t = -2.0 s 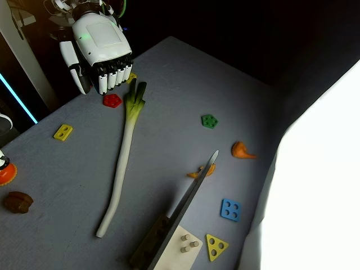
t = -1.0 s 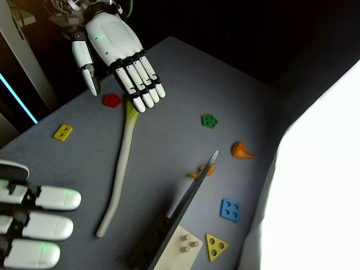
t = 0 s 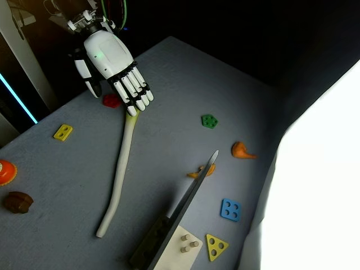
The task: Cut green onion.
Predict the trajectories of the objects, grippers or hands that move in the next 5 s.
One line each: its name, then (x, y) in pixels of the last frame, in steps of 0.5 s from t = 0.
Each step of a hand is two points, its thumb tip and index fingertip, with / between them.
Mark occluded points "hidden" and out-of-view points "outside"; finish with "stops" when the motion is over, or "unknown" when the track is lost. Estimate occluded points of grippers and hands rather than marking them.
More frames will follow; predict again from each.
large kitchen knife: (175, 226) (175, 226) (175, 226) (175, 226) (175, 226) (174, 227) (174, 228) (172, 228) (169, 225) (154, 213) (133, 197)
wooden peg board: (166, 249) (166, 249) (166, 249) (166, 249) (166, 249) (166, 249) (165, 250) (164, 250) (160, 249) stops
right robot hand: (98, 97)/(134, 115) (96, 100)/(132, 118) (94, 100)/(129, 119) (92, 103)/(127, 123) (91, 105)/(124, 125) (91, 104)/(125, 124) (92, 103)/(126, 123) (92, 103)/(127, 123) (91, 106)/(128, 122) stops

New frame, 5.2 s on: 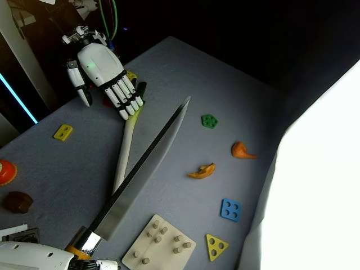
large kitchen knife: (125, 190) (123, 179) (122, 169) (120, 169) (117, 176) (114, 182) (109, 195) (112, 202) (122, 202) (132, 202) (144, 210)
left robot hand: (66, 259)/(117, 269) (74, 232)/(117, 247) (82, 206)/(117, 224) (89, 195)/(119, 214) (94, 193)/(123, 214) (94, 194)/(123, 216) (77, 214)/(108, 237) (66, 236)/(97, 254) (65, 251)/(94, 261) (65, 267)/(91, 269) outside

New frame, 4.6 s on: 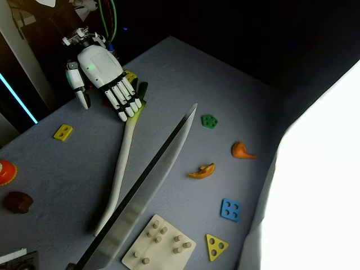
large kitchen knife: (134, 202) (146, 212) (159, 221) (161, 224) (156, 224) (158, 227) stops
right robot hand: (87, 109)/(125, 121) (91, 110)/(131, 123) (96, 110)/(137, 124) (98, 110)/(139, 128) (100, 109)/(138, 132) (102, 108)/(139, 134) (101, 108)/(137, 134) (98, 108)/(135, 135) stops

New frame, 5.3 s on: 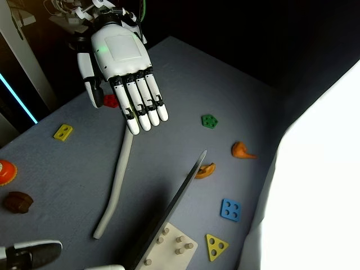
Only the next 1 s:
left robot hand: (61, 248)/(124, 269) (39, 197)/(77, 217) (37, 184)/(38, 226)
right robot hand: (97, 107)/(136, 134) (96, 106)/(129, 126) (85, 105)/(111, 108)

